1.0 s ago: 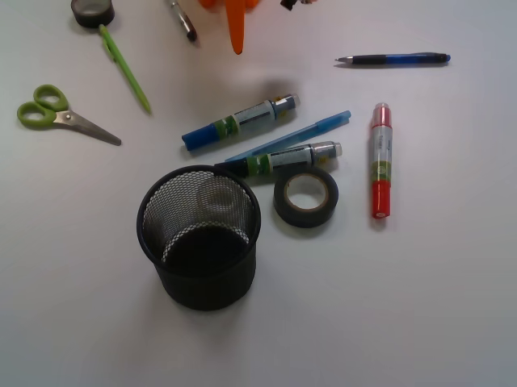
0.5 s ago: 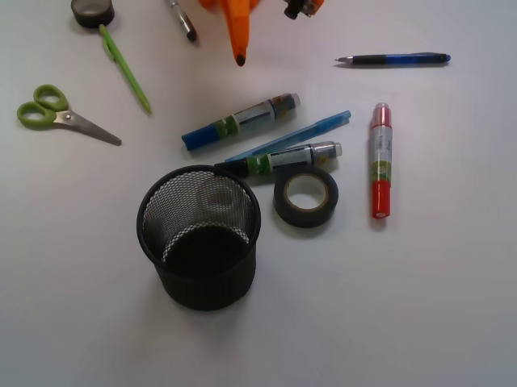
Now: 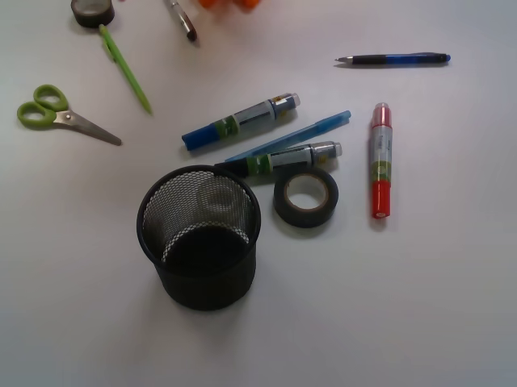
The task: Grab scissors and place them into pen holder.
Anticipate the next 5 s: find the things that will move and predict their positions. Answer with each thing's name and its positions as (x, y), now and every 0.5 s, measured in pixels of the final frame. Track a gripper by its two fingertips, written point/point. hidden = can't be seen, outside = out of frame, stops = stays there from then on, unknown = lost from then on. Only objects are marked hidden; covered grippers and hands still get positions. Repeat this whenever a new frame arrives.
green-handled scissors: (61, 115) (61, 115) (61, 115) (62, 115) (64, 113) (69, 111) (64, 109) (88, 92) (154, 77) (157, 121) (192, 188)
orange robot gripper: outside outside (11, 82)/(37, 67) (30, 111)/(53, 93) (35, 110)/(58, 93) (41, 105)/(63, 91) (39, 99)/(54, 88) (50, 72)/(61, 67) (112, 57)/(122, 58) (124, 101)/(130, 99) (182, 144)/(146, 140)

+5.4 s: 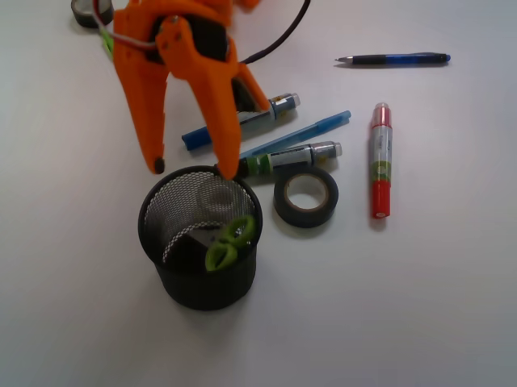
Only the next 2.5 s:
orange robot gripper: (229, 178)/(158, 173) (91, 74)/(111, 73) (128, 11)/(131, 11) outside (217, 58)/(218, 60) (218, 59)/(219, 60)

